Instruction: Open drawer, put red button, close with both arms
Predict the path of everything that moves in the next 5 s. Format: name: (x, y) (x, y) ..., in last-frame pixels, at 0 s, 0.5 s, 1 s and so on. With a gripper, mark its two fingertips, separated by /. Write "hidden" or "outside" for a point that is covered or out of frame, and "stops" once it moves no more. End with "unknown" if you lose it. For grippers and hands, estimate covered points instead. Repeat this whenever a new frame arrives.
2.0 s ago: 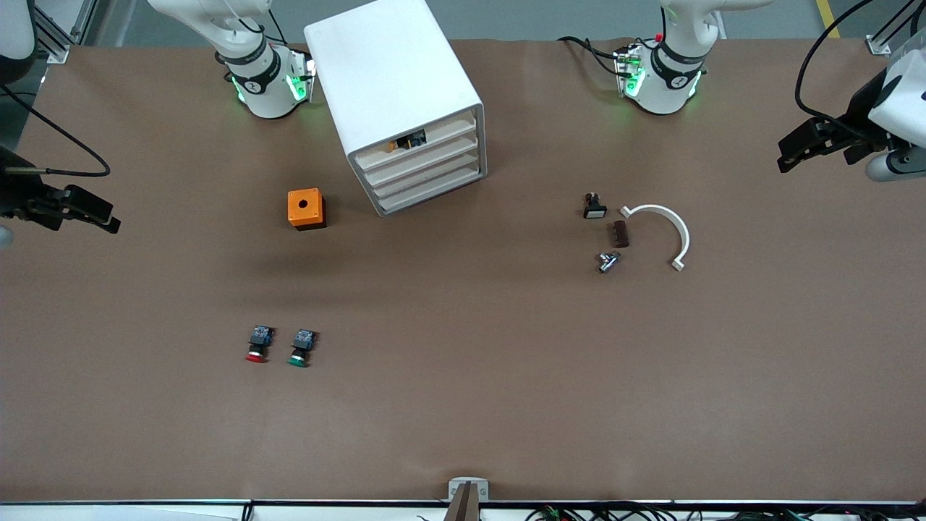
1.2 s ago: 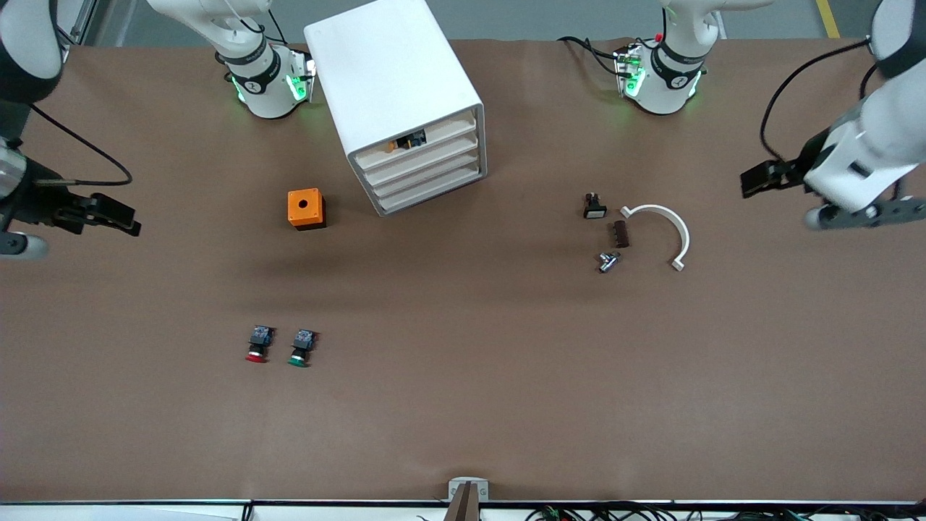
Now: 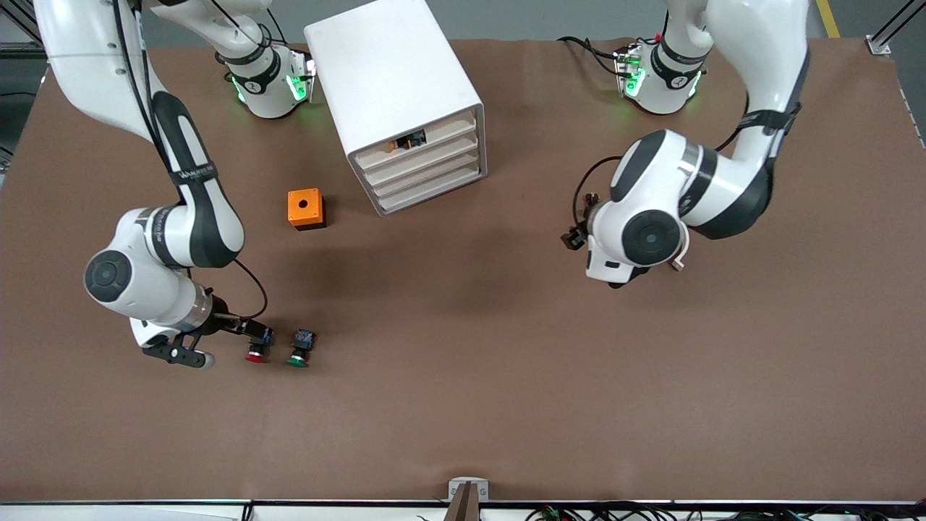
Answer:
red push button: (259, 344) (259, 344) (259, 344) (244, 334) (243, 310) (265, 280) (286, 250) (332, 233) (394, 223) (430, 216) (434, 219)
white cabinet drawer: (408, 126) (408, 126) (408, 126) (408, 126) (413, 137) (422, 158) (431, 178) (434, 185) stops
robot's left gripper: (573, 229)/(609, 203) (527, 219)/(546, 183) (487, 198)/(496, 161) (466, 186)/(463, 157) (451, 169)/(445, 147) (438, 161)/(437, 156) (457, 203)/(456, 198) (464, 231)/(460, 216) (506, 283)/(496, 248) (582, 330)/(577, 286) (577, 322)/(590, 278)
robot's right gripper: (223, 325)/(260, 334) (235, 328)/(268, 338) (258, 330)/(273, 334) (248, 326)/(264, 331) (223, 277)/(240, 283) (251, 242)/(269, 252) (288, 222)/(304, 236) (340, 211)/(352, 227) (410, 204)/(419, 221) (445, 198)/(453, 213) (443, 202)/(451, 219)

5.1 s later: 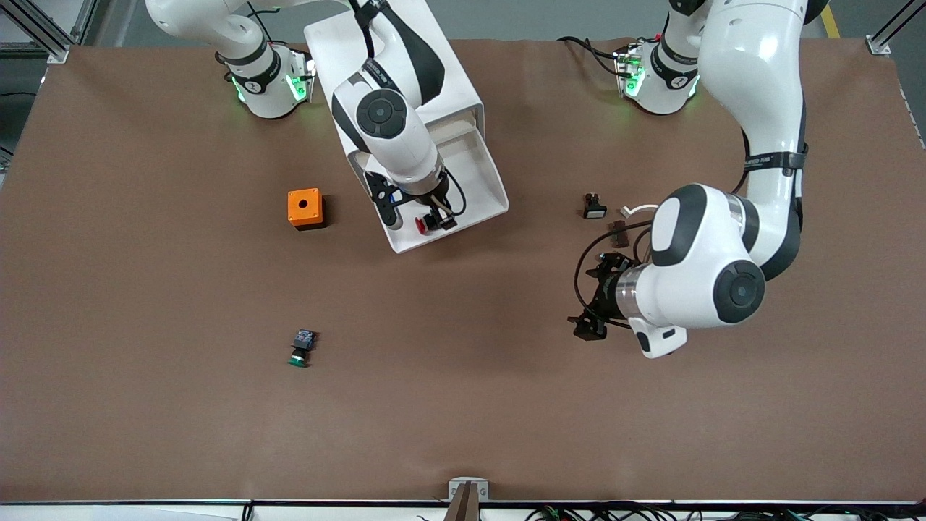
red push button: (434, 220) (435, 220) (435, 219) (427, 199) (414, 170) (411, 162) stops
white cabinet drawer: (434, 185) (434, 185) (434, 184) (425, 164) (412, 134) (408, 126) stops
robot's left gripper: (572, 319)/(588, 276) (516, 290)/(552, 265) (465, 266)/(503, 252) (443, 228)/(480, 215) (424, 184)/(460, 169) (430, 192)/(465, 177) (552, 284)/(593, 263) (688, 281)/(740, 266) (756, 230)/(816, 218) (787, 184)/(849, 176) (773, 174)/(836, 167)
robot's right gripper: (442, 201)/(451, 221) (409, 208)/(429, 244) (311, 237)/(342, 271) (217, 253)/(254, 280) (106, 252)/(152, 263) (45, 225)/(103, 228) (43, 223)/(102, 226) (40, 224)/(99, 226) (32, 231)/(93, 234) stops

